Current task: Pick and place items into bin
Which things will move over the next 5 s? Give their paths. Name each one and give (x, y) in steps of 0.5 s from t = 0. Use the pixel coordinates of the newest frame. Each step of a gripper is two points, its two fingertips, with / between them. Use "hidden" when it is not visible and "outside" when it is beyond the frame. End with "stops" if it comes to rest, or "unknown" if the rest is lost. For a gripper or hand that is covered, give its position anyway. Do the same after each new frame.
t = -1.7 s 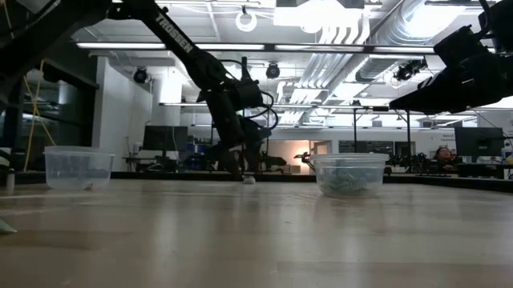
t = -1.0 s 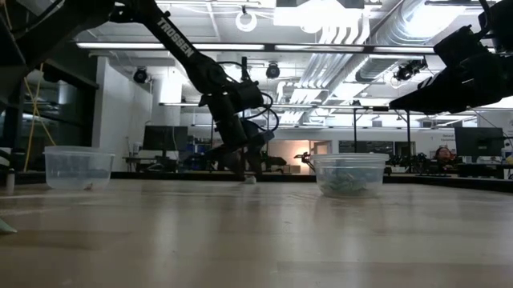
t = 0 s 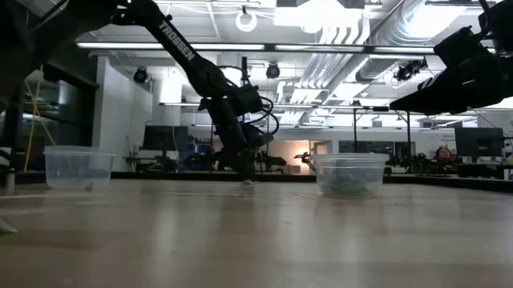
crumpled white paper: (248, 180) (213, 148) (178, 115) (130, 115) (85, 137) (85, 164) (85, 181) (85, 181) (85, 181) (85, 181) hidden
pale green paper scrap: (4, 227) (4, 227) (4, 227) (4, 227) (4, 227) (4, 227) (4, 227) (4, 227) (4, 227) (10, 223) (43, 203)
robot's left gripper: (249, 182)/(253, 181) (243, 162)/(245, 161) (185, 119)/(186, 120) (112, 102)/(113, 103) (86, 138)/(87, 138) (100, 134)/(109, 134) (179, 89)/(173, 72) (135, 84)/(99, 56) (72, 134)/(9, 111) (35, 184)/outside (14, 223)/outside

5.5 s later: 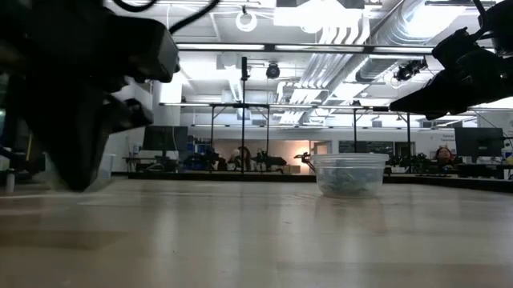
pale green paper scrap: (75, 182) (107, 119) (84, 130) (81, 148) (78, 166) (77, 174) stops
robot's left gripper: (84, 190)/(75, 189) (110, 126)/(107, 126) (86, 135)/(84, 135) (95, 136)/(83, 135) (132, 103)/(127, 91) outside outside outside outside outside (106, 124)/(105, 123)

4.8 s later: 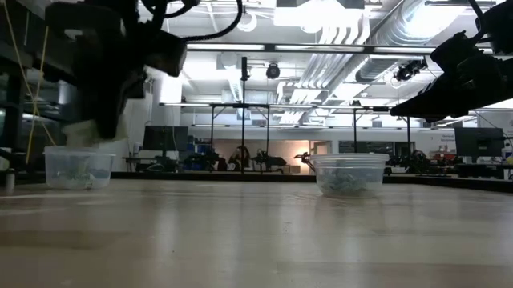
paper note with writing: (95, 132) (94, 118) (89, 166) stops
robot's left gripper: (108, 141)/(107, 140) (105, 124)/(104, 124) (100, 139)/(99, 140) (204, 81)/(203, 77) (157, 45)/(156, 44) (131, 60)/(129, 59) (125, 60)/(123, 59) (124, 60)/(122, 59) (129, 65)/(121, 59) stops
robot's right gripper: (391, 112)/(391, 112) (391, 112)/(391, 112) (391, 112)/(391, 112) (391, 112)/(391, 112) (391, 112)/(391, 112) (389, 85)/(389, 85) (402, 65)/(402, 65) stops

